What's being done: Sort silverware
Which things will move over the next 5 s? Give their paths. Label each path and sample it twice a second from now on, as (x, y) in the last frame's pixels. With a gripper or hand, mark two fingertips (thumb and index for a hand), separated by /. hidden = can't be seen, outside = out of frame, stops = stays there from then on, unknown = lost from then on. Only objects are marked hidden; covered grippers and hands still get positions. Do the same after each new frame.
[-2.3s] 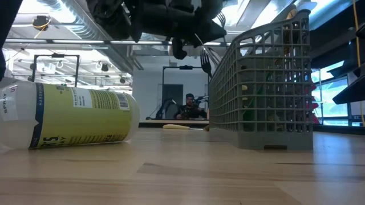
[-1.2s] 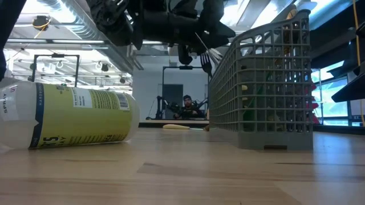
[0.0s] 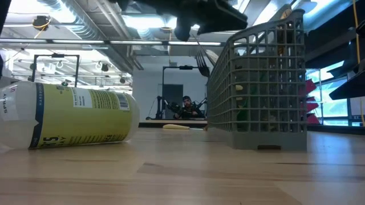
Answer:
gray plastic cutlery basket: (259, 87) (262, 87) (265, 88) (266, 88) (268, 88) (272, 88) stops
silver fork: hidden hidden hidden hidden hidden hidden hidden (222, 63) (219, 65) (214, 66) (214, 72)
robot's left gripper: (247, 20)/(246, 26) (261, 37)/(259, 45) (262, 50)/(260, 59) (255, 60)/(254, 63) (258, 60)/(258, 61) (260, 49)/(260, 49) (247, 46)/(247, 46) (226, 31)/(226, 31) (213, 43)/(213, 43) (202, 39)/(202, 39) (193, 56)/(193, 56)

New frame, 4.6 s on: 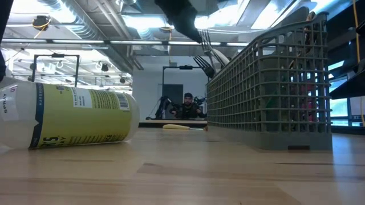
silver fork: (213, 66) (214, 73) (216, 80) stops
robot's left gripper: (200, 42)/(200, 42) (193, 56)/(193, 56) (190, 57)/(190, 57) (151, 48)/(151, 48) (122, 82)/(122, 82) (91, 112)/(95, 110) (83, 123)/(88, 122) (82, 131)/(86, 132) (81, 136)/(81, 137) (97, 122)/(97, 122) (151, 39)/(151, 39)
robot's right gripper: (333, 94)/(333, 94) (333, 94)/(333, 94) (333, 94)/(333, 94) (333, 94)/(333, 94) (329, 89)/(329, 89) (330, 89)/(330, 89) (329, 89)/(329, 89) (330, 89)/(330, 89) (330, 89)/(330, 89) (330, 89)/(330, 89) (327, 91)/(327, 91)

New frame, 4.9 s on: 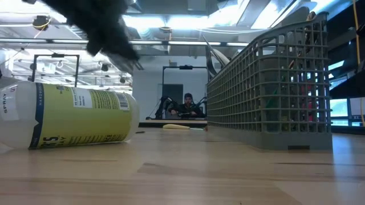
robot's left gripper: (140, 58)/(140, 58) (181, 4)/(181, 4) outside outside (243, 13)/(243, 13) (243, 18)/(246, 15) (272, 15)/(275, 13) (267, 20)/(268, 22) (261, 38)/(264, 38) (259, 43)/(269, 41) (262, 47)/(274, 43)
robot's right gripper: (329, 94)/(329, 94) (327, 85)/(327, 85) outside outside outside outside outside outside outside outside outside

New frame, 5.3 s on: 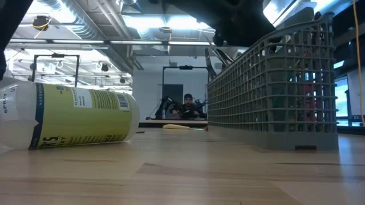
robot's left gripper: (265, 45)/(278, 40) (266, 52)/(279, 46) (267, 51)/(280, 44) (266, 52)/(279, 45) (265, 52)/(278, 46) (268, 51)/(275, 48) (265, 46)/(269, 44) (257, 51)/(261, 50) (255, 52)/(255, 52) (249, 51)/(249, 51) (273, 33)/(273, 33)

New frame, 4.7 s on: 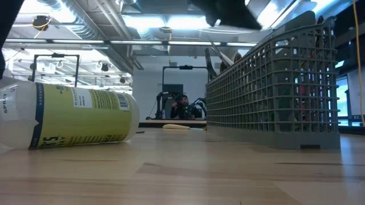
gray plastic cutlery basket: (278, 89) (278, 89) (278, 89) (279, 89) (279, 89) (279, 89) (279, 89) (279, 89) (278, 89) (275, 89) (267, 89)
robot's left gripper: (259, 28)/(259, 28) (280, 27)/(280, 27) (285, 31)/(285, 31) (281, 38)/(281, 38) (278, 42)/(278, 42) (277, 44)/(277, 44) (275, 46)/(275, 46) (274, 48)/(274, 48) (274, 49)/(274, 49) (272, 50)/(272, 50) (261, 60)/(261, 60)
robot's right gripper: outside outside outside outside outside (314, 32)/(314, 32) (300, 35)/(300, 35) (314, 67)/(314, 67) (298, 47)/(298, 47) (278, 45)/(278, 45) (270, 39)/(270, 39)

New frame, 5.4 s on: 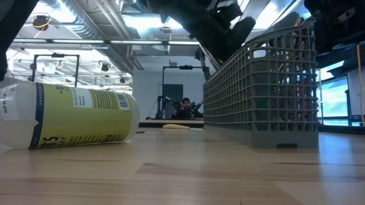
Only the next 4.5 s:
gray plastic cutlery basket: (264, 89) (260, 89) (256, 89) (253, 89) stops
black boxy device: hidden hidden hidden hidden hidden hidden (77, 13) (82, 21) (91, 39) (100, 71)
human hand: outside outside outside outside outside outside (43, 57)/(26, 0) (50, 67)/(31, 6) (61, 90)/(42, 23) (70, 125)/(57, 60)
robot's left gripper: (245, 66)/(245, 66) (241, 68)/(241, 68) (243, 66)/(243, 66) (228, 37)/(228, 37) (175, 64)/(175, 64) (179, 100)/(179, 100) (182, 113)/(181, 115) (179, 118)/(178, 120) (180, 121)/(179, 123) (181, 129)/(180, 130)
robot's right gripper: (271, 39)/(271, 39) (271, 39)/(271, 39) (269, 29)/(269, 29) (265, 45)/(265, 45) (265, 54)/(265, 54) (266, 56)/(266, 56) (268, 60)/(268, 60) stops

